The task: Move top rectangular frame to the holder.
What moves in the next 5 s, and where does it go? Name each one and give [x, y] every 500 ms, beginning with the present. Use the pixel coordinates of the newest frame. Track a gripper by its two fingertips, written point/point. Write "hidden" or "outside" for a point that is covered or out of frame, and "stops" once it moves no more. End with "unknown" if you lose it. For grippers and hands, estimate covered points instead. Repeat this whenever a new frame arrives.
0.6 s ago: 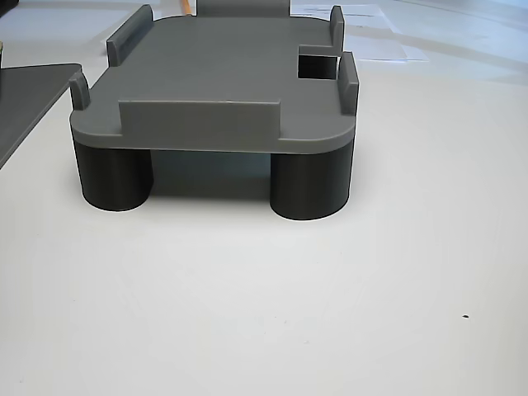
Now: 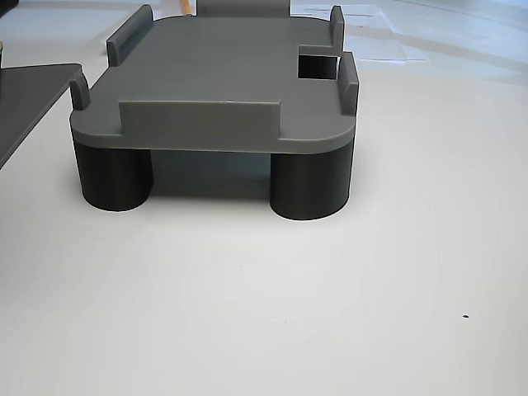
black rectangular frame with beige tape: [1, 47] [1, 47] [1, 47] [1, 47] [1, 47] [1, 47] [1, 47] [2, 42] [2, 35] hidden hidden

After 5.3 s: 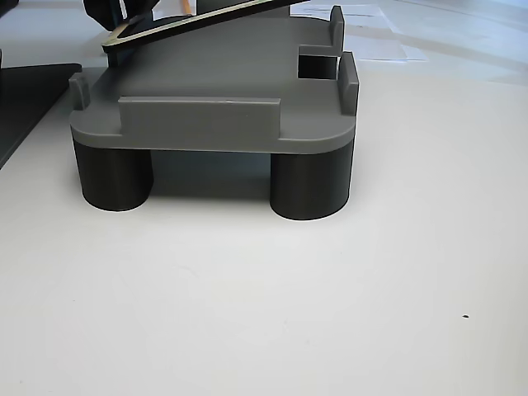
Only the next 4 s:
black rectangular frame with beige tape: [219, 3] [226, 10] [234, 17] [234, 25] [228, 33] [223, 41] [223, 52] [224, 61] [224, 61]
black robot gripper: [113, 31]/[133, 26] [113, 45]/[133, 40] [113, 59]/[134, 54] [109, 67]/[130, 62] [103, 72]/[124, 67] [97, 76]/[118, 72] outside outside outside

